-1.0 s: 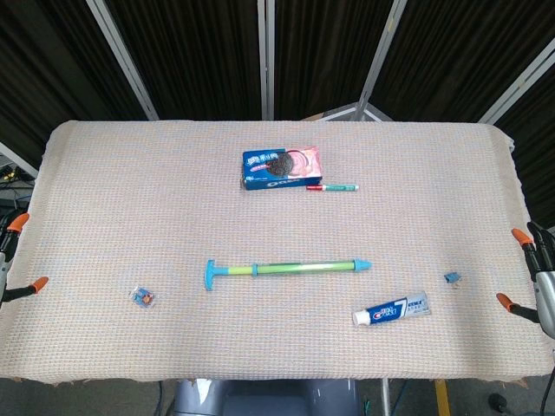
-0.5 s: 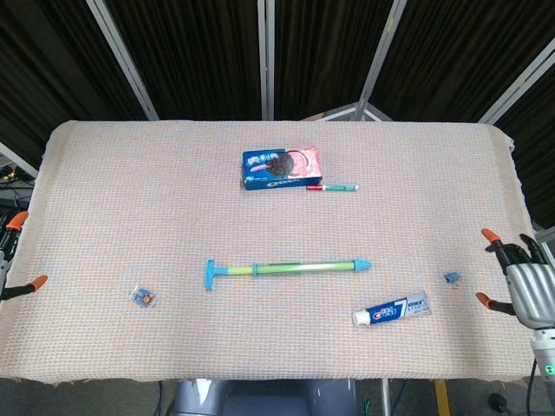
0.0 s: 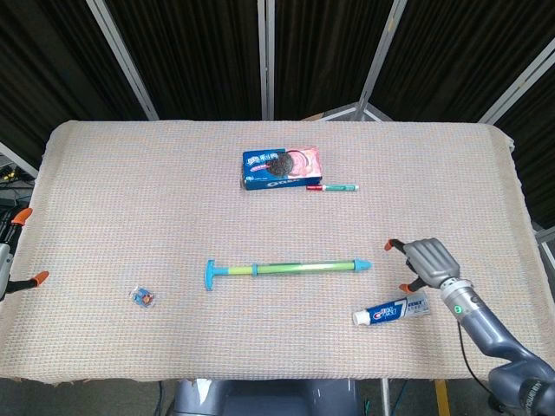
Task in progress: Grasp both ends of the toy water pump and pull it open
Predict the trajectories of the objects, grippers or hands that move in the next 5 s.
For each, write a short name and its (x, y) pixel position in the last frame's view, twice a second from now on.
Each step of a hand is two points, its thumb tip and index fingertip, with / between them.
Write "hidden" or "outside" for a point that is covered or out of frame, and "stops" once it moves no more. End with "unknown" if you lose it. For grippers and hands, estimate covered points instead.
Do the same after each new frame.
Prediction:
left robot hand: (48, 273)/(31, 210) (47, 272)/(30, 209) (47, 272)/(31, 210) (52, 273)/(38, 210) (93, 267)/(94, 220) (160, 269)/(166, 244) (199, 270)/(206, 249) (212, 268)/(220, 249) (216, 268)/(223, 254) (217, 270)/(220, 259) (212, 267)/(215, 257)
right robot hand: (401, 286)/(386, 249) (372, 283)/(360, 254) (358, 277)/(350, 257) (353, 274)/(347, 260) (353, 273)/(347, 260) (351, 273)/(346, 261) (346, 273)/(342, 260) (347, 274)/(342, 261) (348, 275)/(343, 262) (348, 275)/(343, 263) (352, 272)/(349, 259)

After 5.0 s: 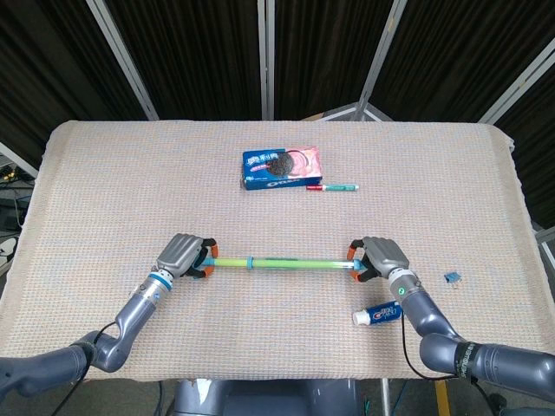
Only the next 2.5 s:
green and blue toy water pump: (282, 263) (284, 257) (281, 254) (280, 250) (277, 248) (271, 250)
left robot hand: (212, 267)/(215, 257) (195, 262)/(195, 251) (178, 257)/(178, 247) (163, 253)/(162, 243) (156, 251)/(157, 239) (150, 250)/(157, 227)
right robot hand: (352, 272)/(349, 259) (368, 267)/(364, 254) (381, 263)/(378, 250) (392, 259)/(390, 246) (396, 258)/(394, 242) (397, 259)/(393, 234)

